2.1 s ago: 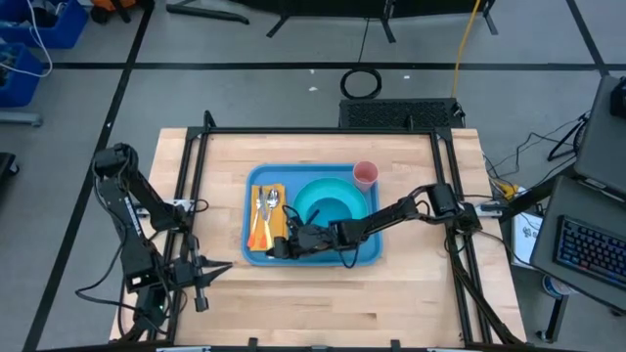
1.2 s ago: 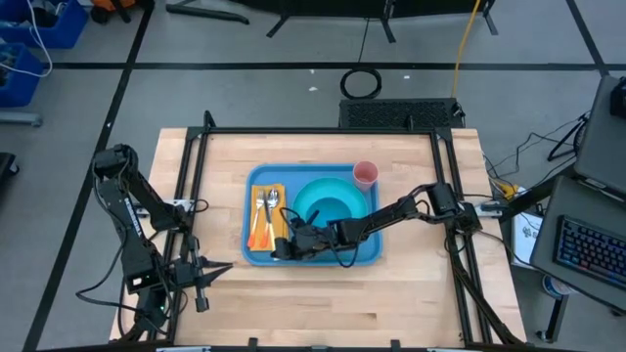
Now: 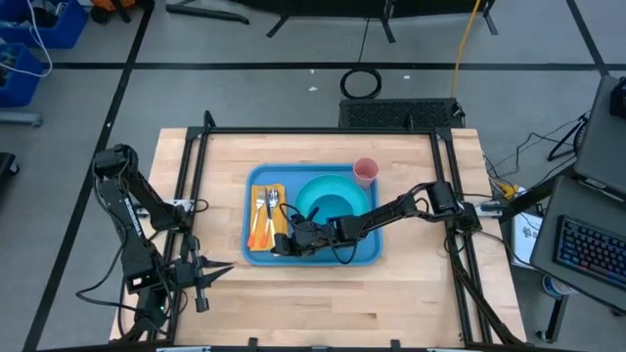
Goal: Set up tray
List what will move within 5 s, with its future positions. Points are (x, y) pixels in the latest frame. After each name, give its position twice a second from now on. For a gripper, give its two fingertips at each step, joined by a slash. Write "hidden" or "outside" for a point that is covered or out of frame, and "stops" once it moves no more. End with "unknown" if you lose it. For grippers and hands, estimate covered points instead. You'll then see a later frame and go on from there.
knife with cream handle: (271, 221) (271, 223) (272, 221) (272, 220) (270, 224) (263, 235) (258, 253) (264, 294) stops
robot's left gripper: (233, 265)/(233, 268) (233, 265)/(234, 268) (234, 266)/(234, 269) (234, 266)/(234, 269) (234, 266)/(234, 269) (241, 262)/(241, 265) (242, 266)/(242, 269) (250, 265)/(251, 269) (253, 289)/(249, 307) (259, 284)/(255, 302) (262, 290)/(261, 293)
robot's right gripper: (271, 249)/(273, 250) (272, 253)/(273, 253) (274, 250)/(276, 250) (274, 248)/(276, 248) (274, 248)/(275, 248) (267, 262)/(269, 262) (265, 281)/(266, 280) (274, 301)/(274, 298) (276, 317)/(276, 314) (276, 306)/(276, 303) (276, 305)/(276, 302)

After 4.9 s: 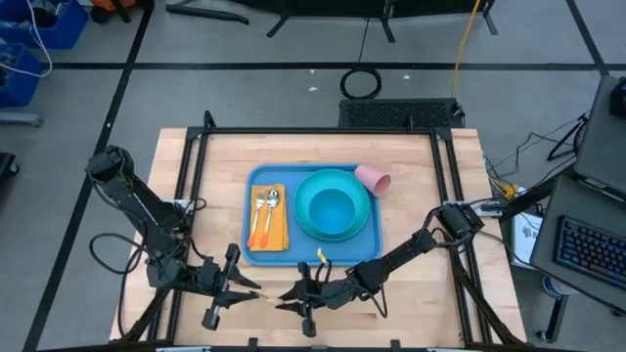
knife with cream handle: (268, 297) (267, 282) (264, 251) (269, 241) (275, 230) (280, 220) (278, 215) (276, 216) (274, 217) (274, 216) (274, 221)
robot's left gripper: (262, 288)/(260, 296) (263, 279)/(263, 280) (258, 237)/(258, 237) (273, 210)/(273, 210) (286, 199)/(286, 199) (285, 200)/(285, 200) (281, 195)/(281, 195) (281, 194)/(281, 194) (282, 198)/(282, 198) (280, 188)/(280, 188) (284, 196)/(284, 196)
robot's right gripper: (275, 305)/(275, 302) (278, 306)/(278, 300) (291, 321)/(290, 310) (292, 322)/(290, 311) (295, 325)/(292, 314) (303, 314)/(300, 304) (304, 309)/(301, 299) stops

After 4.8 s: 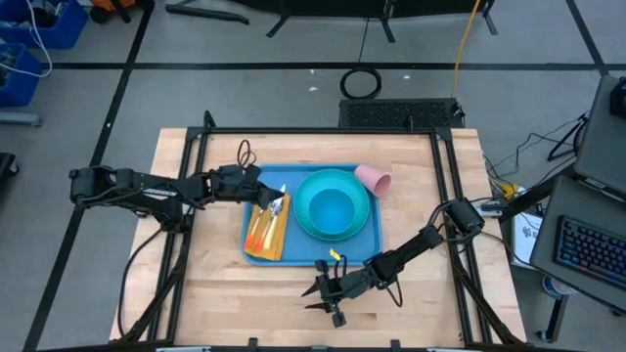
robot's left gripper: (284, 193)/(284, 193) (284, 204)/(284, 204) (287, 204)/(288, 204) (286, 204)/(287, 204) (286, 203)/(288, 204) (293, 202)/(295, 204) (297, 222)/(296, 224) (282, 258)/(282, 259) (277, 269)/(276, 270) (277, 270)/(276, 271) (278, 264)/(278, 265)
robot's right gripper: (304, 307)/(302, 297) (304, 307)/(302, 297) (304, 307)/(302, 297) (305, 307)/(302, 297) (305, 307)/(302, 297) (305, 307)/(302, 297) (304, 304)/(302, 294) (315, 236)/(315, 236) (343, 197)/(344, 196) (359, 215)/(365, 204) (361, 222)/(361, 221)

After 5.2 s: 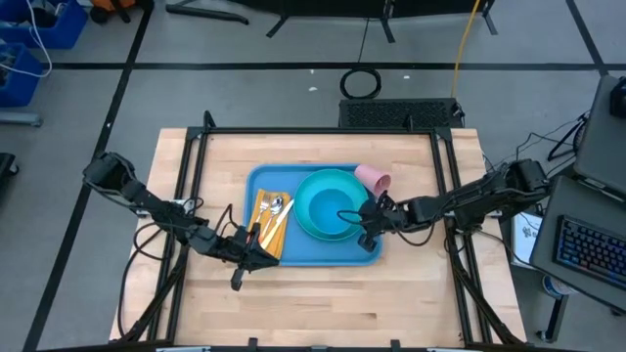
pink cup: (373, 180) (371, 180) (370, 180) (369, 180) (368, 179) (368, 179) (364, 176) (360, 173) stops
green plate: (332, 204) (335, 210) (338, 215) stops
teal bowl: (332, 211) (333, 217) (334, 222) stops
robot's right gripper: (360, 221)/(360, 221) (353, 231)/(353, 231) (349, 246)/(349, 246) (346, 253)/(346, 253) (357, 223)/(357, 223) (359, 199)/(367, 192) (364, 192)/(375, 187) (361, 186)/(371, 181) (359, 189)/(369, 183) (364, 181)/(375, 175) (361, 181)/(369, 177)

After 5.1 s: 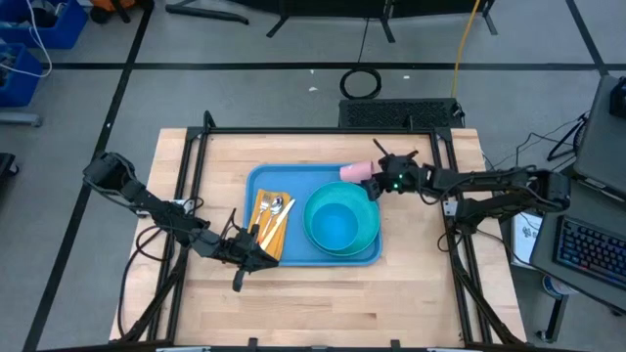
robot's right gripper: (361, 180)/(368, 175) (361, 178)/(361, 177) (361, 180)/(362, 180) (366, 178)/(366, 178) (357, 183)/(357, 183) (367, 187)/(367, 187) (368, 184)/(368, 184) (376, 187)/(376, 187) (373, 186)/(373, 184) (375, 182)/(374, 177) (369, 194)/(370, 190)

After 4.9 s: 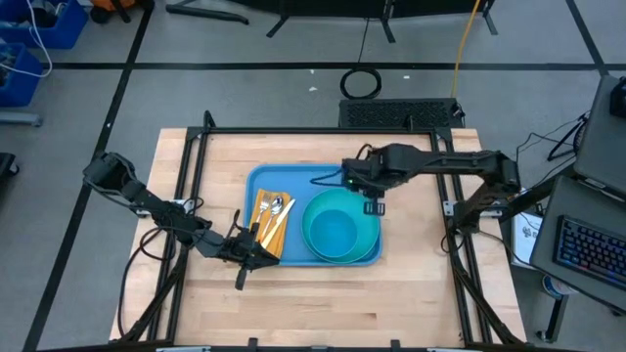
green plate: (340, 226) (340, 226) (340, 226) (340, 226) (340, 226) (339, 226) (339, 226) (339, 226) (339, 226) (333, 225) (327, 224)
teal bowl: (334, 233) (334, 233) (334, 233) (335, 233) (339, 232) (344, 229) (347, 228) (347, 228) (346, 229) (339, 228) (334, 228)
robot's right gripper: (371, 185)/(371, 181) (339, 226)/(339, 226) (342, 231)/(342, 231) (349, 228)/(349, 228) (354, 221)/(354, 221) (353, 213)/(353, 213) (349, 209)/(349, 209) (372, 210)/(372, 210) (384, 225)/(384, 225) (375, 231)/(375, 231) (372, 229)/(372, 229)

